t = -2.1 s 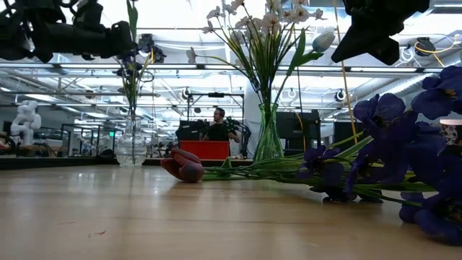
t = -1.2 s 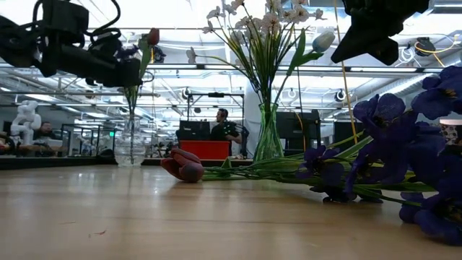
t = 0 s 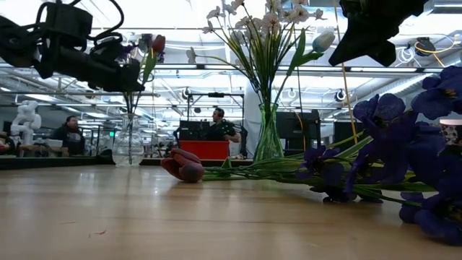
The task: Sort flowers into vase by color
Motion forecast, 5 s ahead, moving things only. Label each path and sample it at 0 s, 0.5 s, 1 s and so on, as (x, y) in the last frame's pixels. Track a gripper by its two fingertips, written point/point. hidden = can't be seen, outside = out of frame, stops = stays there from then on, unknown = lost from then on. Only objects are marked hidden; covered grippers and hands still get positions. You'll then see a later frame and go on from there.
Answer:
red tulip: (144, 81) (147, 84) (149, 88) stops
robot's left gripper: (144, 88)/(144, 88) (141, 99)/(141, 99) (140, 96)/(145, 96) (136, 90)/(141, 91) (148, 66)/(153, 61) (164, 64)/(170, 58) (190, 46)/(195, 40) (235, 69)/(232, 71) (261, 131)/(256, 135) (243, 155)/(234, 160) (239, 175)/(230, 180)
robot's right gripper: (331, 63)/(331, 63) (331, 63)/(331, 63) (331, 63)/(331, 63) (334, 66)/(334, 66) (362, 85)/(362, 85) (391, 93)/(391, 93) (404, 115)/(404, 115) (407, 121)/(407, 121) (403, 119)/(403, 119) stops

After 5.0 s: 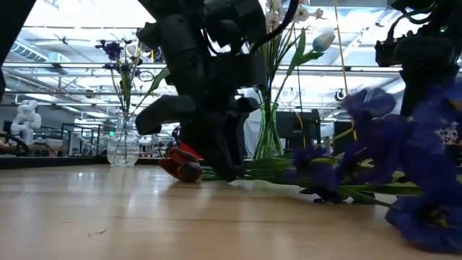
purple flower bunch: (377, 162) (371, 54) (253, 11) (155, 12) (145, 29) (149, 33) (152, 22) (147, 28) (141, 37) (136, 45) (138, 48)
dark red tulip: (196, 168) (180, 169) (174, 169) stops
robot's left gripper: (239, 175)/(230, 180) (239, 147)/(238, 147) (232, 15)/(232, 15) (163, 1)/(163, 1) (125, 46)/(125, 46) (149, 63)/(149, 62) (154, 37)/(154, 37) (134, 47)/(135, 47) (132, 60)/(132, 60) (134, 68)/(134, 68) (133, 70)/(134, 70)
robot's right gripper: (402, 119)/(402, 119) (400, 118)/(400, 118) (399, 118)/(399, 118) (391, 114)/(391, 114) (376, 106)/(376, 106) (361, 98)/(361, 98) (361, 98)/(361, 98) (363, 99)/(363, 99) (358, 95)/(358, 95) stops

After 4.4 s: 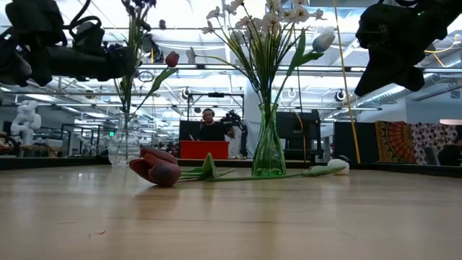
purple flower bunch: (136, 45) (138, 47) (140, 50) (142, 52) (144, 58) (146, 63) (149, 69) (147, 69) (147, 70) (149, 74) (149, 74)
robot's left gripper: (135, 68)/(135, 68) (134, 72)/(134, 72) (135, 73)/(135, 73) (136, 76)/(137, 76) (141, 86)/(141, 86) (140, 91)/(142, 91) (140, 90)/(145, 90) (144, 85)/(146, 85) (145, 79)/(146, 79) (145, 88)/(146, 88) (145, 94)/(146, 94)

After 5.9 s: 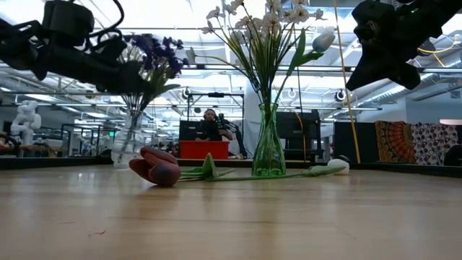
robot's left gripper: (149, 90)/(156, 90) (152, 74)/(159, 73) (150, 57)/(158, 58) (150, 43)/(159, 44) (144, 24)/(154, 23) outside outside (159, 8)/(159, 8) (89, 101)/(89, 101) (66, 114)/(66, 114) (66, 111)/(66, 111)
robot's right gripper: (348, 88)/(348, 88) (348, 88)/(348, 88) (347, 88)/(347, 88) (346, 87)/(346, 87) (346, 87)/(346, 87) (348, 89)/(348, 89) (379, 109)/(379, 109) (389, 117)/(389, 117) (377, 129)/(377, 129) (300, 132)/(300, 132) (238, 150)/(238, 150)

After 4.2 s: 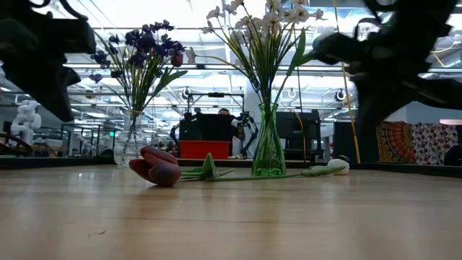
white tulip: (300, 173) (305, 173) (311, 173) (325, 173) (330, 173) (329, 173) (339, 173) (350, 174) (378, 164) (366, 99) (338, 29)
robot's left gripper: (71, 119)/(71, 119) (66, 111)/(66, 111) (64, 112)/(64, 112) (65, 113)/(65, 113) (66, 111)/(66, 111) (68, 109)/(68, 109) (67, 110)/(67, 110) (67, 110)/(67, 110) (74, 102)/(74, 102) (83, 94)/(83, 94) (92, 87)/(92, 87)
robot's right gripper: (361, 134)/(361, 134) (270, 141)/(270, 141) (233, 166)/(233, 166) (307, 170)/(307, 170) (429, 86)/(429, 85) (374, 127)/(404, 124) (324, 155)/(351, 156) (337, 176)/(349, 177) (435, 167)/(436, 167) (391, 94)/(391, 94) outside

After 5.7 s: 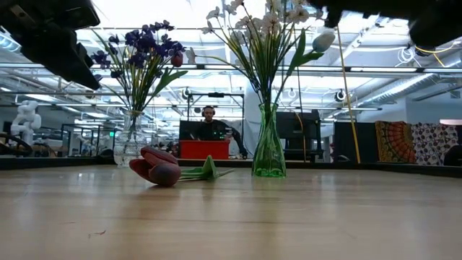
white tulip: (287, 11) (272, 28) (267, 40) (268, 49) (269, 57) (271, 64) stops
robot's left gripper: (98, 86)/(98, 86) (99, 86)/(99, 86) (99, 86)/(99, 86) (100, 85)/(100, 85) (102, 82)/(102, 82) (103, 80)/(103, 80) (108, 65)/(108, 65) (132, 51)/(132, 51) (164, 106)/(164, 106) (199, 140)/(197, 141) (206, 142)/(193, 147)
robot's right gripper: outside (274, 3)/(274, 3) (263, 27)/(263, 27) (266, 45)/(266, 45) (268, 72)/(268, 72) (270, 73)/(273, 77) (299, 58)/(299, 64) (351, 87)/(351, 87) (364, 88)/(364, 88) (368, 89)/(368, 89) (371, 99)/(371, 99)

